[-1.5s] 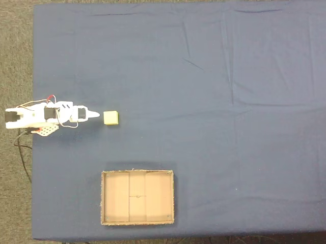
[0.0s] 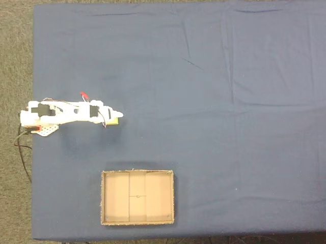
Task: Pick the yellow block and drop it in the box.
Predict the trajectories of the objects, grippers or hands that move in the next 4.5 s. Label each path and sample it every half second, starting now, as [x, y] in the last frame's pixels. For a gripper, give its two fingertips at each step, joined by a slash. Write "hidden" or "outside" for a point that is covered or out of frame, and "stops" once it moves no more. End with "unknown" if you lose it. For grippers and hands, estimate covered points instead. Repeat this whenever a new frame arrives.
yellow block: [111, 118] [111, 118] [118, 141] [130, 182] [142, 196] stops
gripper: [105, 117]/[90, 121] [108, 119]/[98, 122] [115, 139]/[108, 140] [126, 188]/[117, 186] [124, 190]/[113, 186] [98, 113]/[98, 113] [100, 115]/[100, 115] stops

